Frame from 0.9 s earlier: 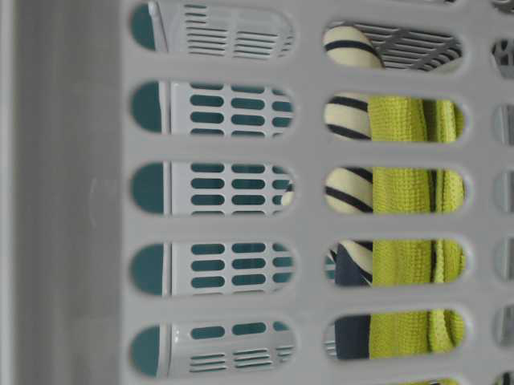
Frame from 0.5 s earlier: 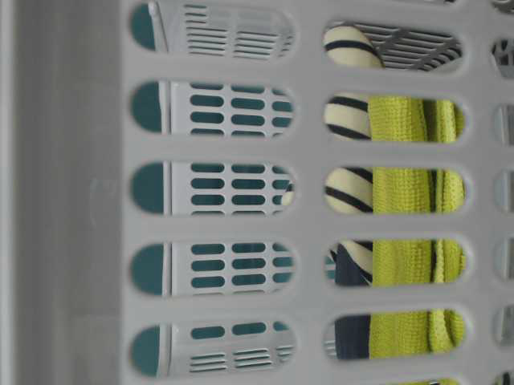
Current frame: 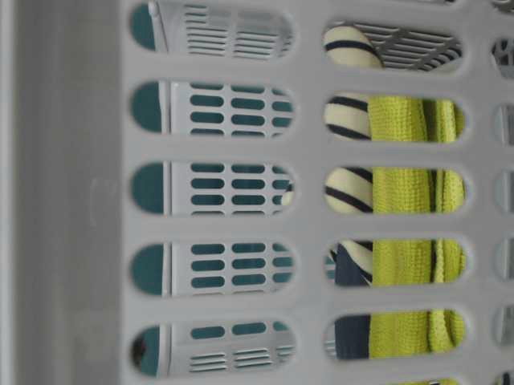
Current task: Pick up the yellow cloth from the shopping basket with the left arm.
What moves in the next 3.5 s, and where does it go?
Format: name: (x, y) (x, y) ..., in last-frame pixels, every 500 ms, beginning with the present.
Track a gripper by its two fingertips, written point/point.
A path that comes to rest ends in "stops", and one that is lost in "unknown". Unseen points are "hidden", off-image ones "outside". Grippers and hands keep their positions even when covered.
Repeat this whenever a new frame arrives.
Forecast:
yellow cloth: (418, 237) (418, 237) (419, 239) (309, 229) (226, 226) (155, 226) (152, 225) (157, 225)
black robot gripper: (133, 317)/(145, 343) (273, 247)/(287, 266) (412, 223)/(431, 240) (270, 221)/(275, 234) (158, 218)/(160, 230) (67, 213)/(69, 225) (59, 213)/(61, 225) (62, 213)/(64, 225)

